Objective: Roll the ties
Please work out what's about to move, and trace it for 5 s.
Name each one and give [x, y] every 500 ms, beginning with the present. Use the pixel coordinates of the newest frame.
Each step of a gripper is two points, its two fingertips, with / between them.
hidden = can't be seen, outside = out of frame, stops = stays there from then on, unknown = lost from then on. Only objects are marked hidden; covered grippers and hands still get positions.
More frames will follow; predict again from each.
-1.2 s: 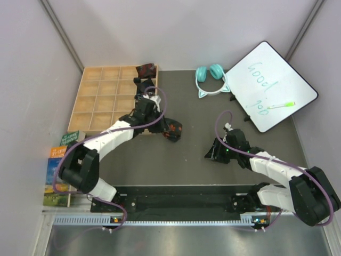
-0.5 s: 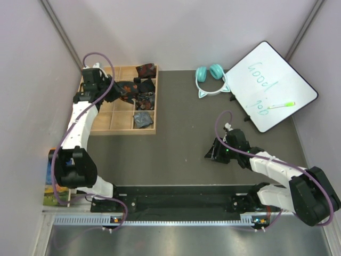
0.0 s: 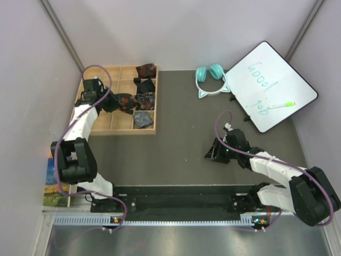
rolled dark tie with orange floral pattern: [125, 103] [124, 110] [124, 119] stops
robot's left gripper: [121, 105]/[123, 103] [119, 114]/[121, 111] [121, 122]/[123, 120] [115, 124]/[118, 122] [120, 124]/[122, 122] [115, 128]/[126, 118] [112, 129]/[125, 118] [113, 142]/[127, 132] [116, 143]/[130, 133] [118, 143]/[132, 134] [114, 143]/[128, 133]
robot's right gripper: [205, 157]/[211, 158] [205, 157]/[211, 158] [205, 157]/[211, 158] [205, 157]/[211, 159] [205, 157]/[211, 159] [205, 157]/[211, 159] [205, 157]/[211, 159] [205, 156]/[211, 159] [201, 154]/[215, 158] [202, 153]/[215, 157] [200, 148]/[213, 152]

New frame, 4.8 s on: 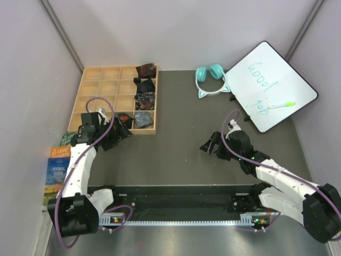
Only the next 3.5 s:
robot's left gripper: [118, 144]/[132, 134] [109, 140]/[124, 131] [107, 131]/[124, 127] [109, 132]/[126, 129] [109, 133]/[127, 131] [109, 133]/[127, 132] stops
robot's right gripper: [201, 148]/[213, 152] [203, 149]/[214, 151] [218, 125]/[235, 126] [236, 126]/[255, 127] [229, 127]/[247, 125] [236, 125]/[255, 126] [241, 129]/[259, 131] [239, 121]/[256, 121]

